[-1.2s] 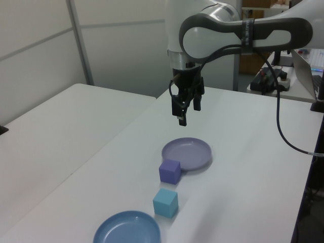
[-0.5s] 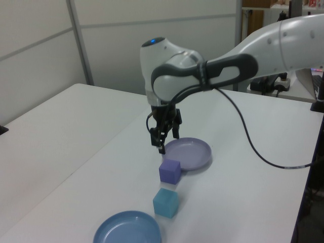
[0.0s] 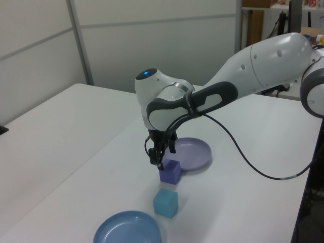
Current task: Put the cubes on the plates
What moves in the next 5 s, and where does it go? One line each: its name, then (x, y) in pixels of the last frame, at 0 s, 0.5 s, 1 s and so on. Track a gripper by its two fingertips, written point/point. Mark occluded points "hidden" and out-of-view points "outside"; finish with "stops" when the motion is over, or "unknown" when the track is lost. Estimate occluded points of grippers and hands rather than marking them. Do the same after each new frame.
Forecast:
purple cube: (170, 172) (170, 172) (167, 168) (174, 155) (181, 150) (182, 153) (182, 153) (182, 153) hidden hidden (182, 153)
light blue cube: (166, 203) (166, 203) (166, 203) (166, 203) (166, 203) (166, 203) (166, 203) (166, 203) (166, 203) (163, 198) (150, 200)
gripper: (173, 153)/(162, 169) (177, 158)/(167, 174) (175, 164)/(169, 175) (176, 150)/(169, 160) (190, 142)/(183, 152) (180, 136)/(170, 150) (171, 168)/(160, 185) (171, 180)/(160, 199) (172, 189)/(162, 207) (169, 198)/(162, 210) (155, 184)/(148, 196)

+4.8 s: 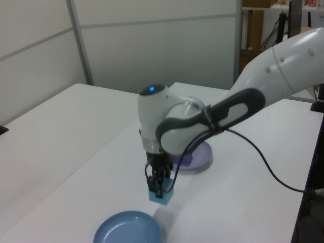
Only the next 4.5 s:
light blue cube: (161, 190) (135, 214) (131, 228) stops
gripper: (167, 185)/(159, 196) (141, 206)/(134, 220) (138, 212)/(125, 232) (155, 165)/(138, 183) (186, 119)/(167, 132) (190, 113)/(172, 126) (190, 108)/(173, 120) stops

